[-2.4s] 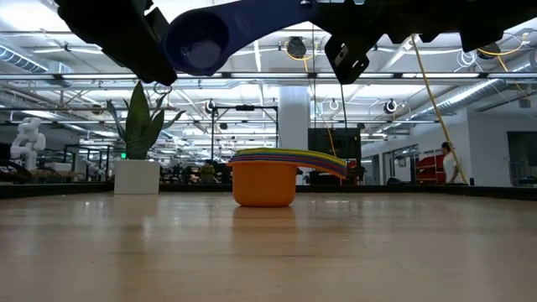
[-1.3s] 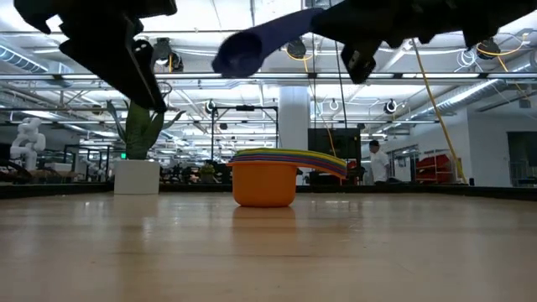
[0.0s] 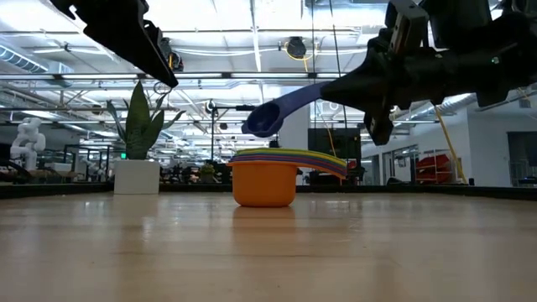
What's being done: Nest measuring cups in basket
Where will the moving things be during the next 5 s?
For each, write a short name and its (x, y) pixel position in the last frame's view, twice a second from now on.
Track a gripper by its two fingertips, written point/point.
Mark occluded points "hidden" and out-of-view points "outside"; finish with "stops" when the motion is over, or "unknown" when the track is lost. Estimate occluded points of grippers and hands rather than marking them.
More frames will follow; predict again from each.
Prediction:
dark blue measuring cup: (280, 111) (275, 123) (277, 133) (278, 141) (279, 141) (278, 147) (278, 152) stops
robot's left gripper: (177, 87)/(169, 81) (178, 86)/(169, 81) (177, 86)/(169, 81) (177, 86)/(169, 81) (177, 86)/(169, 81) (180, 84)/(173, 77) (210, 57)/(209, 43) (247, 72)/(256, 66) (305, 68)/(316, 60) (314, 138)/(325, 137) (312, 155)/(321, 151)
robot's right gripper: (326, 93)/(326, 94) (321, 106)/(321, 107) (327, 117)/(327, 118) (329, 119)/(330, 136) (332, 116)/(332, 138) (352, 119)/(353, 138) (373, 98)/(370, 116) (379, 109)/(374, 118) (369, 123)/(367, 124) (385, 128)/(380, 127) (394, 123)/(389, 123)

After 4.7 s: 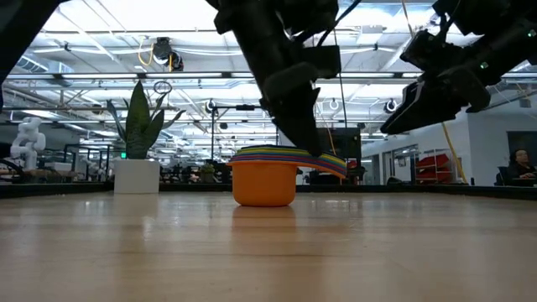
dark blue measuring cup: (278, 152) (278, 152) (278, 152) (275, 151) (271, 146) (267, 140) (263, 133) (281, 96) (307, 49) hidden hidden
orange measuring cup with nested colorful cups: (272, 175) (272, 175) (272, 175) (269, 175) (266, 172) (261, 166) (256, 161) (277, 129) (324, 79) (389, 29) (398, 21)
robot's left gripper: (310, 153)/(319, 155) (313, 156)/(323, 153) (318, 155)/(330, 156) (319, 174)/(328, 177) (318, 176)/(323, 177) (303, 180)/(310, 184) (301, 182)/(303, 184) (330, 137)/(336, 133) (384, 73)/(398, 57) outside outside
robot's right gripper: (391, 126)/(386, 124) (395, 122)/(390, 122) (396, 119)/(390, 119) (405, 107)/(395, 110) (409, 104)/(399, 108) (405, 98)/(395, 102) (403, 83)/(391, 89) (398, 81)/(380, 71) (431, 66)/(414, 40) outside outside

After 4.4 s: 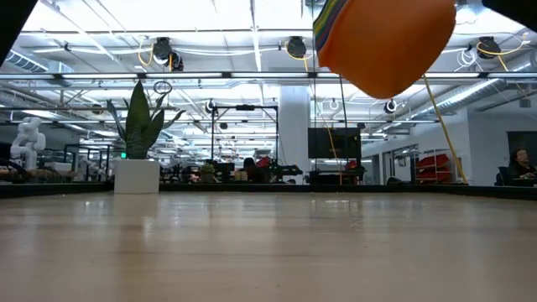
orange measuring cup with nested colorful cups: (388, 30) (397, 22) (406, 15) (409, 12) (405, 17) (449, 29) hidden hidden hidden hidden hidden
robot's left gripper: (445, 1)/outside outside outside outside outside outside outside outside outside outside outside
robot's right gripper: (482, 4)/outside outside outside outside outside outside outside outside outside outside outside

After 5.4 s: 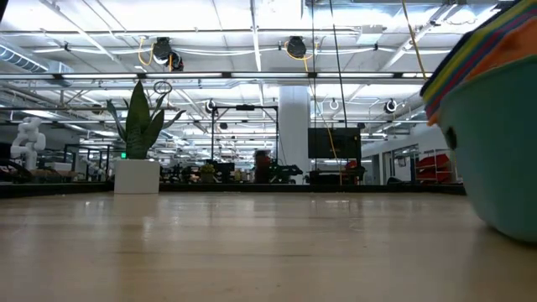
teal plastic basket: (514, 149) (515, 149) (516, 149) (514, 150) (491, 150) (483, 141) (488, 156) (496, 157) (502, 157) stops

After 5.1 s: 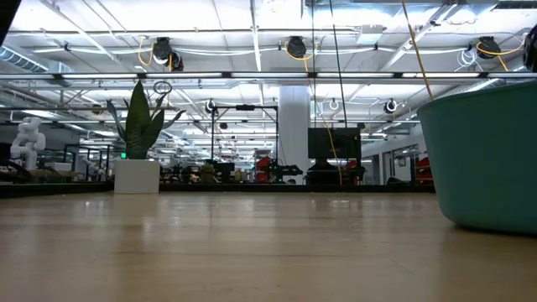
teal plastic basket: (502, 157) (502, 157) (502, 157) (514, 157) (522, 149) (534, 138) hidden hidden hidden hidden hidden
robot's left gripper: outside (383, 75)/(415, 62) (396, 103)/(413, 98) (404, 113)/(420, 110) (471, 143)/(493, 139) outside outside outside outside outside outside
robot's right gripper: outside outside outside outside outside outside outside outside outside (516, 47)/(516, 47) outside

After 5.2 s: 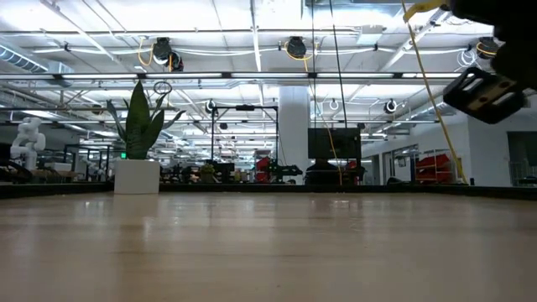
robot's left gripper: outside outside outside outside outside (324, 46)/(329, 42) (260, 68)/(262, 64) (254, 80)/(257, 77) (244, 65)/(246, 62) (235, 60)/(237, 57) (218, 49)/(219, 46)
robot's right gripper: outside outside outside outside (500, 34)/(500, 34) (470, 67)/(470, 67) (456, 70)/(456, 70) (445, 78)/(445, 78) (447, 63)/(447, 63) (427, 73)/(427, 73) (425, 88)/(425, 88)

